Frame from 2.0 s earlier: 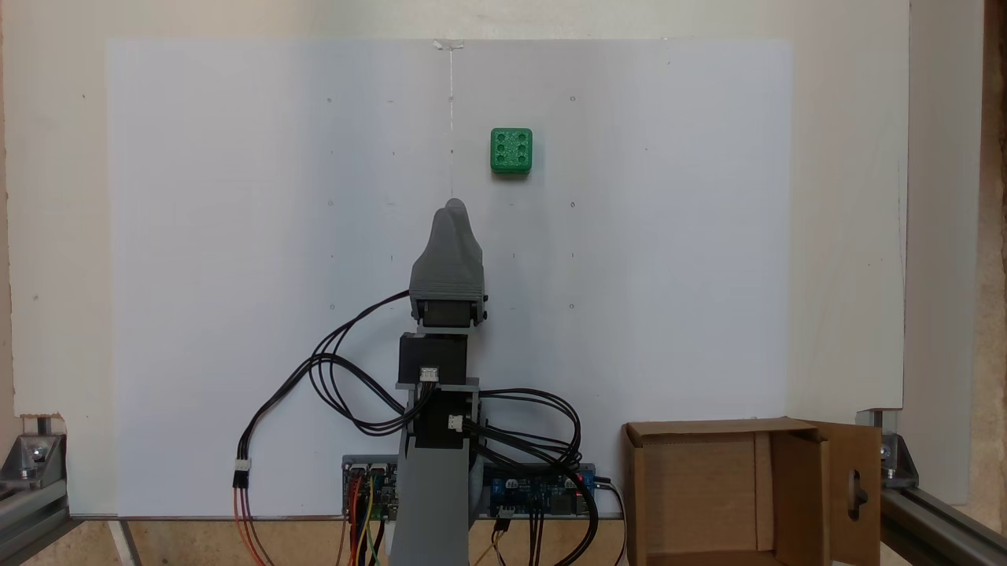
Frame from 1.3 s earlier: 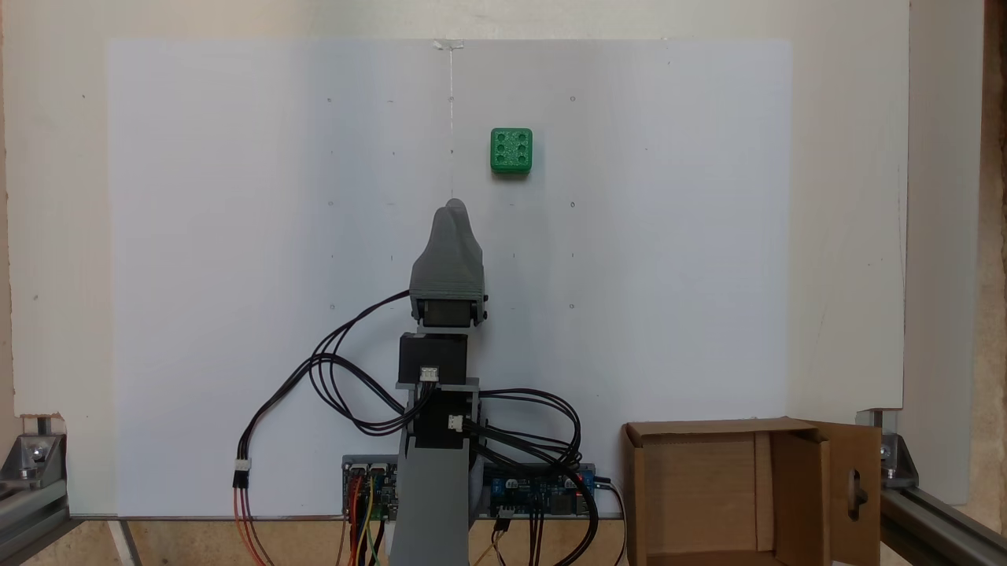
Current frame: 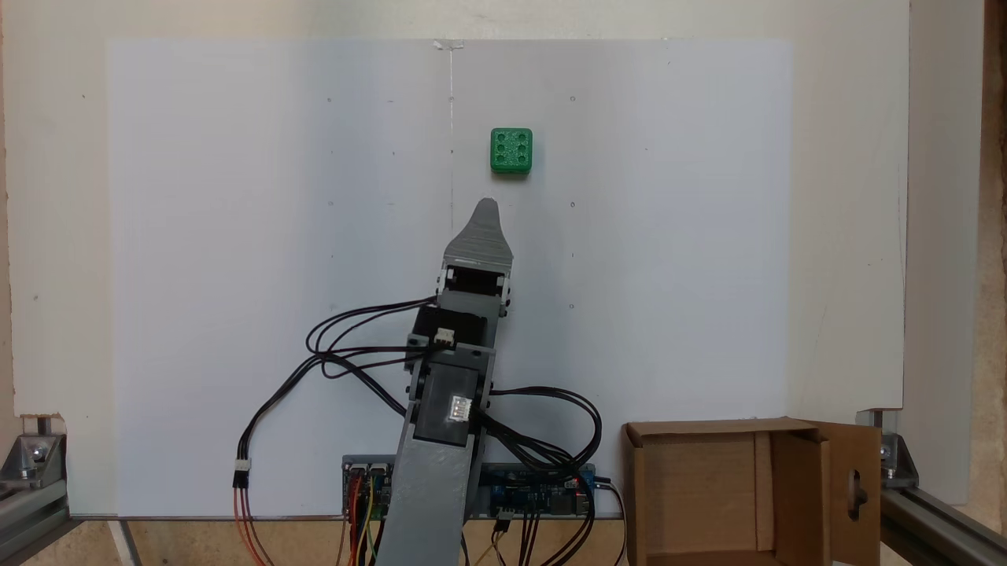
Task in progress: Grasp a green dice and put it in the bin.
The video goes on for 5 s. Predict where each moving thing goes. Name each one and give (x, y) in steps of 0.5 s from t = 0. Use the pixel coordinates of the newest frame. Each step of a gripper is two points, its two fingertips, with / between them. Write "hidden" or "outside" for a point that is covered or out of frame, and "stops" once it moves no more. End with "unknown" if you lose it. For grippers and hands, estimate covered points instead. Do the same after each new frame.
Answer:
gripper: (488, 191)/(479, 243) (493, 174)/(481, 234) (514, 107)/(498, 176) (505, 108)/(502, 179) (512, 101)/(508, 171) (515, 86)/(511, 156) (514, 95)/(511, 161) stops

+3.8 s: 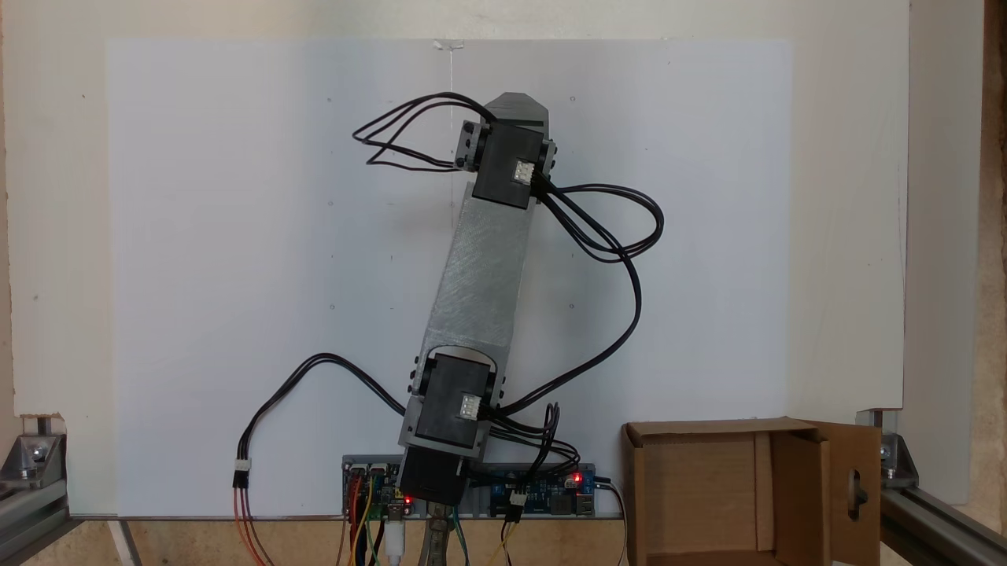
gripper: (517, 90)/(512, 156) (520, 91)/(512, 156) (519, 94)/(512, 158) (520, 95)/(512, 158) (523, 94)/(515, 153) (521, 107)/(514, 155) (518, 124)/(514, 153) (521, 115)/(516, 146) (569, 113)/(556, 148) (824, 347)/(785, 360) (809, 508)/(773, 510)

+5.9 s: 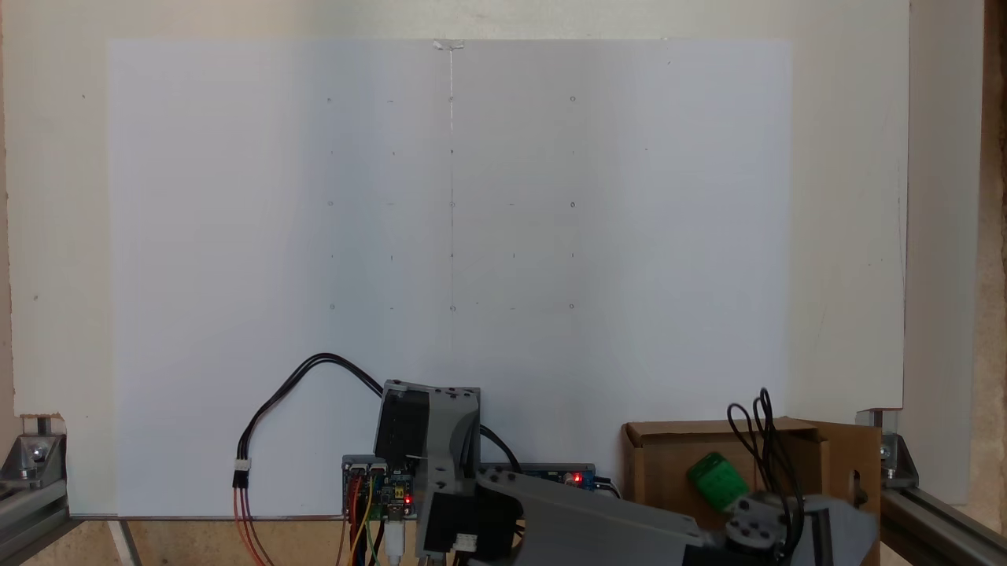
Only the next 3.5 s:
gripper: (896, 541)/(823, 529) (809, 153)/(741, 195) (443, 39)/(447, 102) (398, 114)/(411, 143) (420, 148)/(428, 164) (464, 194)/(468, 187) (445, 212)/(450, 203) (445, 223)/(450, 214)

